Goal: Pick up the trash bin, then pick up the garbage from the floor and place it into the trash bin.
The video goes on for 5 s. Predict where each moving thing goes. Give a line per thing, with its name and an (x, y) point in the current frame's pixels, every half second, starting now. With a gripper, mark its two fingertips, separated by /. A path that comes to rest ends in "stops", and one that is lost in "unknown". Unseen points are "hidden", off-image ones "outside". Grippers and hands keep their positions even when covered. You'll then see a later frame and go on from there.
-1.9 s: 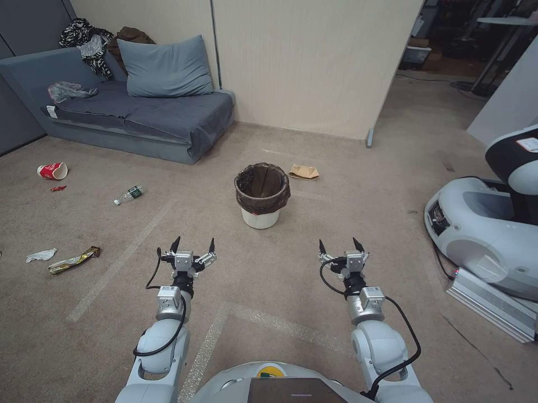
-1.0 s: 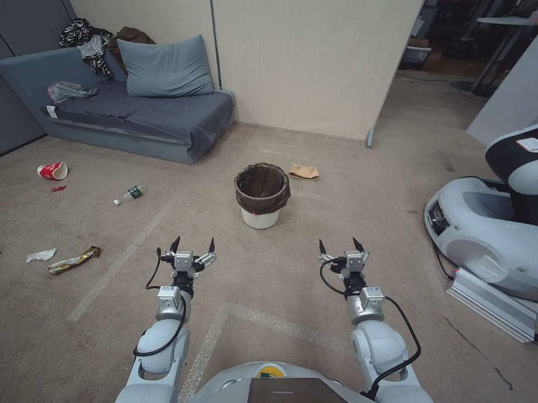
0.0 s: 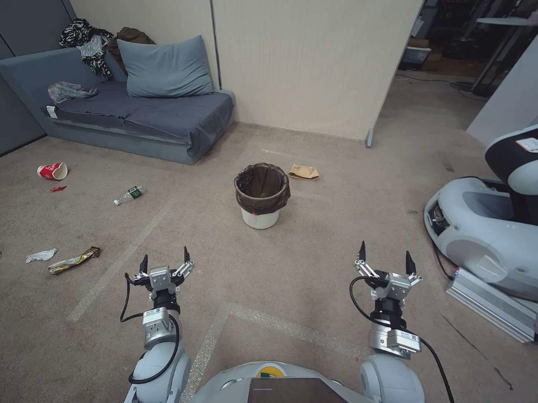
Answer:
white trash bin with dark liner: (262, 196) (262, 196) (261, 196) (261, 210) (261, 225) (261, 239) (261, 247) (261, 251) (262, 255) stops
brown paper bag: (303, 172) (303, 172) (303, 173) (305, 181) (308, 191) (310, 200) (312, 205) (312, 208) stops
robot's left gripper: (148, 255)/(186, 246) (148, 254)/(186, 246) (148, 254)/(187, 246) (148, 256)/(187, 247) (148, 256)/(187, 248) (147, 256)/(186, 247) (147, 256)/(185, 247) (144, 250)/(184, 242) (147, 243)/(185, 236) (155, 224)/(191, 222) (186, 222)/(216, 224)
robot's right gripper: (406, 252)/(364, 242) (403, 252)/(361, 242) (402, 252)/(360, 243) (400, 252)/(359, 243) (400, 253)/(360, 244) (399, 253)/(358, 244) (400, 252)/(359, 243) (402, 254)/(361, 245) (403, 254)/(362, 244) (399, 254)/(359, 244) (385, 251)/(348, 244)

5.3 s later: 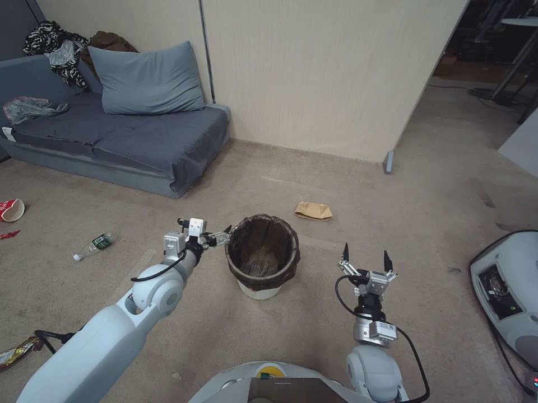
robot's left gripper: (198, 219)/(227, 223) (217, 229)/(243, 232) (216, 237)/(243, 238) (222, 241)/(247, 241) (222, 243)/(248, 242) (226, 245)/(243, 244) (233, 249)/(239, 248) (236, 248)/(236, 248) (237, 244)/(237, 244) (229, 238)/(229, 238) (226, 243)/(226, 243)
robot's right gripper: (383, 251)/(346, 244) (383, 251)/(346, 243) (378, 250)/(342, 242) (377, 250)/(341, 242) (376, 249)/(340, 242) (376, 249)/(340, 241) (377, 247)/(341, 239) (377, 247)/(342, 238) (381, 247)/(345, 238) (385, 243)/(349, 234) (390, 242)/(353, 233)

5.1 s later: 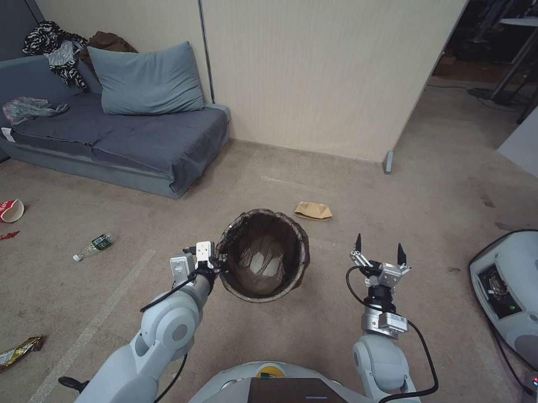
white trash bin with dark liner: (263, 255) (262, 263) (262, 271) (257, 274) (256, 271) (256, 268) (254, 266) stops
brown paper bag: (314, 211) (314, 211) (314, 211) (314, 211) (313, 213) (316, 224) (320, 237) (324, 252) (328, 269) (332, 283) (332, 283)
robot's left gripper: (226, 243)/(226, 243) (227, 247)/(227, 247) (228, 264)/(228, 263) (225, 269)/(225, 269) (221, 268)/(221, 268) (222, 265)/(222, 265) (219, 263)/(219, 263) stops
robot's right gripper: (390, 242)/(353, 233) (396, 242)/(358, 233) (406, 243)/(366, 233) (408, 244)/(369, 234) (403, 245)/(364, 236) (401, 245)/(362, 236) (401, 245)/(362, 236) (402, 244)/(363, 235) (401, 243)/(363, 234) (402, 243)/(363, 234) (397, 242)/(360, 238)

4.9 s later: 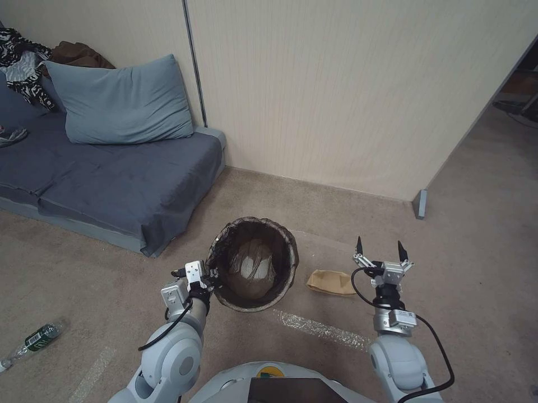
robot's right gripper: (398, 242)/(360, 237) (398, 236)/(363, 238) (389, 246)/(359, 250) (370, 254)/(346, 262) (356, 260)/(334, 271) (346, 263)/(325, 277) (338, 269)/(319, 284) (341, 269)/(322, 283) (346, 272)/(327, 286) (348, 277)/(330, 291) (342, 281)/(333, 288)

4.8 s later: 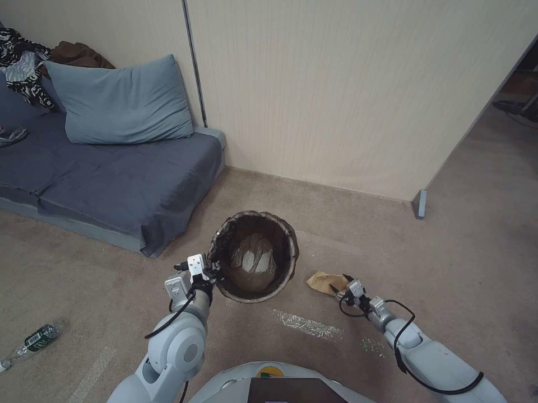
white trash bin with dark liner: (253, 257) (253, 255) (253, 254) (256, 256) (256, 258) (257, 262) (259, 266) (260, 270) stops
brown paper bag: (330, 285) (330, 288) (330, 290) (335, 279) (341, 257) (332, 235) (323, 214) (310, 205) (284, 247) (266, 269) (256, 280)
robot's left gripper: (220, 256)/(220, 256) (220, 255)/(220, 255) (220, 254)/(220, 253) (221, 255)/(221, 255) (222, 256)/(222, 256) (221, 258)/(221, 258) (224, 264)/(224, 264) (227, 267)/(227, 267) stops
robot's right gripper: (345, 279)/(331, 289) (340, 285)/(337, 287) (342, 291)/(342, 291) (345, 278)/(345, 278) (354, 252)/(354, 252) (371, 226)/(371, 226) (369, 186)/(369, 186) (328, 194)/(328, 194) (305, 210)/(305, 210) (276, 226)/(276, 227) (275, 219)/(272, 222)

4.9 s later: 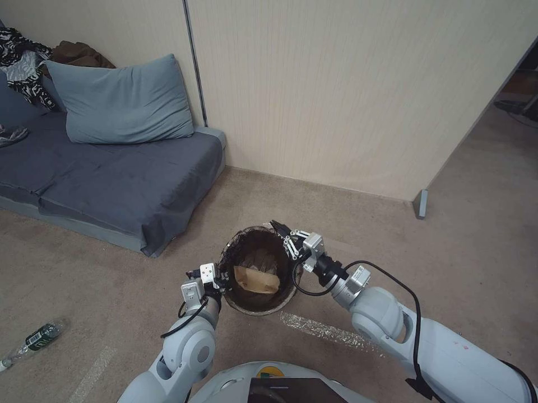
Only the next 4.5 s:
white trash bin with dark liner: (261, 270) (261, 270) (259, 269) (256, 268) (253, 266) stops
brown paper bag: (256, 280) (256, 280) (255, 278) (252, 276) (248, 274) (244, 271) stops
robot's left gripper: (228, 267)/(228, 267) (228, 267)/(228, 267) (226, 265)/(226, 265) (224, 264)/(224, 264) (222, 263)/(222, 263) (215, 260)/(215, 260) stops
robot's right gripper: (273, 223)/(273, 224) (287, 207)/(272, 220) (329, 193)/(298, 210) (347, 200)/(313, 211) (355, 210)/(321, 219) (356, 221)/(321, 228) (358, 226)/(322, 231) stops

